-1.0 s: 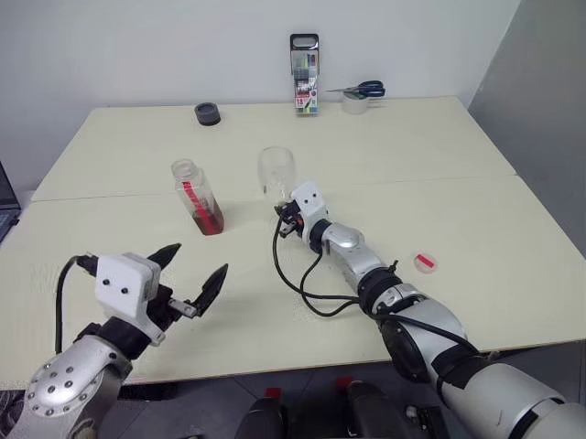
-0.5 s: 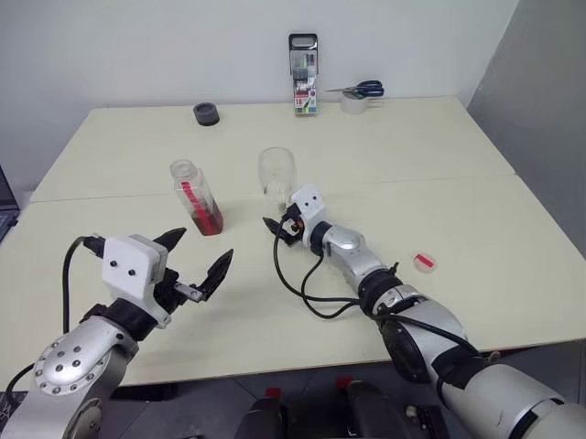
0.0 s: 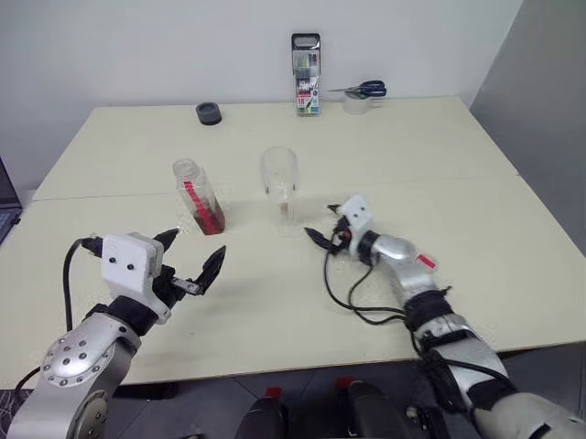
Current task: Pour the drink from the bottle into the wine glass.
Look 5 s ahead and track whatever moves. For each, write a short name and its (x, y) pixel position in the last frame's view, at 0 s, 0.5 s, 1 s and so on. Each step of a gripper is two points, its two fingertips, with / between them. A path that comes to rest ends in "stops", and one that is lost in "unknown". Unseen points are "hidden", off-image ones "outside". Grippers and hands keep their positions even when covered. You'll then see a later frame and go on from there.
clear drink bottle with red stripe: (199, 198) (204, 195) (205, 195) (205, 195) (204, 195) (203, 197) (226, 154) (233, 139) (236, 131) (239, 123) (238, 117)
left gripper: (179, 229)/(226, 245) (152, 214)/(201, 221) (166, 203)/(213, 207) (179, 195)/(222, 197) (186, 190)/(224, 192) (191, 187)/(221, 188) (220, 142)/(250, 154) (231, 125)/(252, 142) (236, 115)/(246, 135) (242, 105)/(239, 128) (240, 98)/(234, 122)
right gripper: (304, 228)/(327, 206) (325, 236)/(337, 196) (322, 231)/(337, 191) (325, 221)/(344, 182) (324, 215)/(345, 178) (323, 209)/(346, 175) (323, 189)/(354, 154) (320, 183)/(354, 148) (319, 181)/(353, 147) (317, 179)/(352, 146) (315, 177)/(351, 145)

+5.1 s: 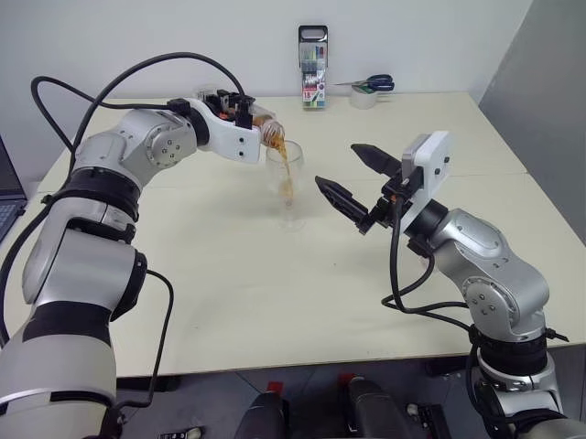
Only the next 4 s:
clear drink bottle with red stripe: (238, 115) (235, 113) (232, 110) (231, 108) (231, 110) (186, 123) (189, 157) (192, 190) (193, 203)
left gripper: (240, 97)/(233, 121) (237, 94)/(231, 118) (234, 91)/(227, 115) (233, 89)/(227, 113) (229, 92)/(235, 114) (174, 116)/(205, 120) (176, 149)/(209, 150) (179, 181)/(213, 181) (171, 194)/(218, 193)
right gripper: (315, 177)/(351, 145) (315, 177)/(351, 145) (314, 177)/(349, 145) (314, 176)/(351, 146) (313, 179)/(349, 147) (318, 222)/(343, 179) (321, 242)/(345, 200) (325, 262)/(347, 220) (326, 270)/(348, 229)

